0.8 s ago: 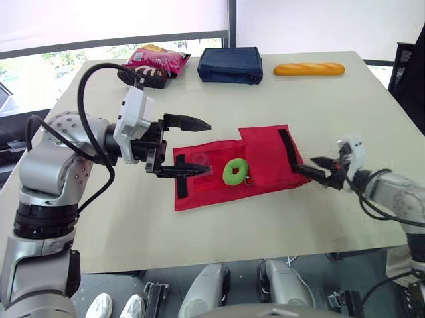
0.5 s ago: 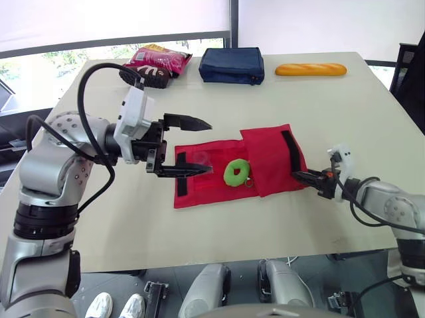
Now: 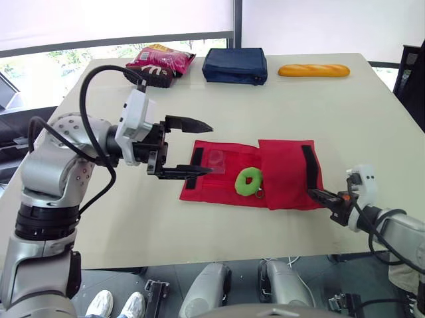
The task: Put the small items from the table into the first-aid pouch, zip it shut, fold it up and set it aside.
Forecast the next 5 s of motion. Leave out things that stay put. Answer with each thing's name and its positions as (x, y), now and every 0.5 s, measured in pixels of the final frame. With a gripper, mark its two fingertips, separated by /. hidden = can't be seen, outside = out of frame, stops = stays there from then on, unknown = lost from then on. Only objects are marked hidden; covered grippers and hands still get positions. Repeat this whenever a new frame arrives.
red first-aid pouch: (254, 175) (256, 174) (261, 175) (263, 176) (256, 175) (241, 172) (234, 166) (238, 164) (246, 166) (252, 165) (259, 168)
green plush ring keychain: (249, 181) (249, 181) (253, 181) (255, 181) (248, 181) (235, 180) (235, 178) (239, 179) (240, 185) (241, 189) (242, 193)
left gripper: (214, 130)/(213, 170) (206, 140)/(208, 176) (191, 161)/(210, 178) (190, 174)/(207, 182) (194, 174)/(202, 181) (182, 170)/(186, 173) (182, 154)/(185, 158) (194, 148)/(197, 151) (209, 151)/(212, 154) (229, 152)/(232, 155) (259, 160)/(262, 164)
right gripper: (311, 191)/(307, 192) (345, 178)/(325, 198) (328, 143)/(311, 177) (313, 130)/(297, 168) (310, 131)/(294, 169) (310, 137)/(295, 175) (309, 141)/(294, 178) (309, 145)/(293, 180) (308, 151)/(292, 182) (277, 171)/(270, 182) (262, 180)/(259, 183)

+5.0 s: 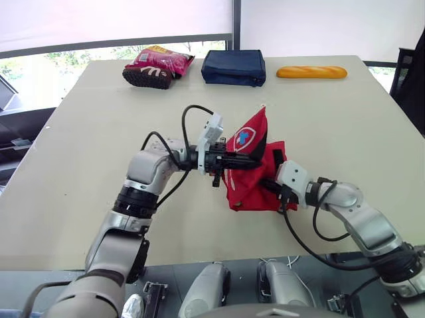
red first-aid pouch: (259, 168) (263, 170) (265, 173) (265, 176) (264, 177) (262, 177) (262, 179) (262, 179) (261, 177) stops
left gripper: (259, 160)/(262, 164) (273, 161)/(277, 174) (279, 169)/(281, 189) (281, 183)/(279, 207) (279, 188)/(276, 213) (276, 191)/(272, 216) (274, 192)/(271, 217) (263, 185)/(260, 212) (204, 148)/(208, 181) (174, 136)/(181, 171) (184, 131)/(189, 171)
right gripper: (262, 180)/(259, 183) (269, 180)/(266, 183) (278, 172)/(275, 175) (286, 160)/(284, 162) (286, 152)/(284, 154) (282, 146)/(280, 148) (280, 150)/(278, 152) (287, 156)/(283, 161) (317, 163)/(306, 178) (347, 165)/(333, 189) (327, 167)/(312, 188)

